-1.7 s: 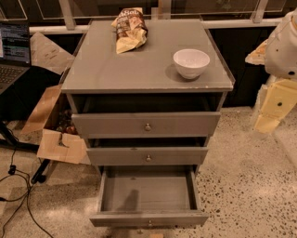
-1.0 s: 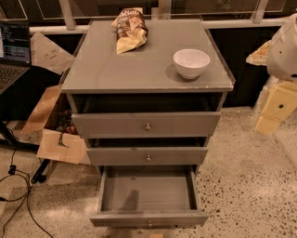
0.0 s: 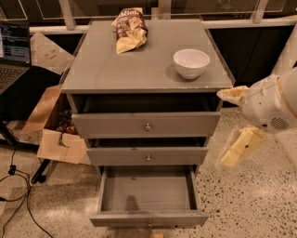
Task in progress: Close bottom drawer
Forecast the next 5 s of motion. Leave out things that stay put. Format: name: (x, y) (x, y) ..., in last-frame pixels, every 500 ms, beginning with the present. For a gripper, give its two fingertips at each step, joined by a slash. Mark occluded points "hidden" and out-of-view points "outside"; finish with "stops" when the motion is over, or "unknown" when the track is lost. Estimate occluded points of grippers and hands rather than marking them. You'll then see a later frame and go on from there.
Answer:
robot gripper with yellow fingers: (218, 94)/(222, 166) (204, 108)/(197, 176) (195, 119)/(187, 171) (189, 130)/(184, 160) (183, 141)/(181, 149) (182, 145)/(182, 149) (184, 158)/(184, 162) (185, 173)/(185, 177) (182, 187)/(181, 191) (178, 202)/(178, 205) (177, 208)/(176, 212)

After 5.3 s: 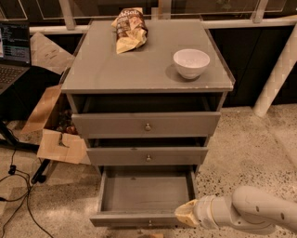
robot gripper with yellow fingers: (176, 211)/(175, 214) (174, 217)/(173, 220) (170, 222)/(169, 225) (167, 225)/(167, 227) (167, 225)/(167, 228) (167, 226)/(167, 229) (166, 225)/(165, 228) (165, 224)/(164, 226) stops

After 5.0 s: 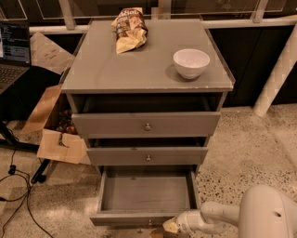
grey wooden drawer with knob: (149, 193) (149, 191) (148, 185) (148, 185) (148, 183) (148, 180) (148, 178) (148, 175) (148, 175) (148, 174) (148, 171)
robot gripper with yellow fingers: (163, 224)/(163, 227) (164, 220)/(164, 223) (162, 211)/(162, 213) (162, 211)/(162, 213) (164, 208)/(164, 211) (166, 205)/(166, 207) (168, 202)/(168, 204) (168, 198)/(168, 200) (168, 198)/(168, 200) (168, 197)/(168, 199) (169, 193)/(169, 196)

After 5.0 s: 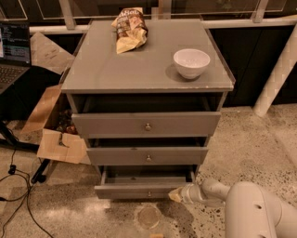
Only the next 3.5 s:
grey wooden drawer with knob: (148, 171) (148, 168) (148, 165) (148, 162) stops
robot gripper with yellow fingers: (169, 193)/(169, 196) (170, 189)/(170, 191) (170, 184)/(170, 186) (170, 180)/(170, 182) (171, 177)/(171, 179) (174, 178)/(168, 186) (176, 178)/(165, 194) (177, 178)/(165, 195)

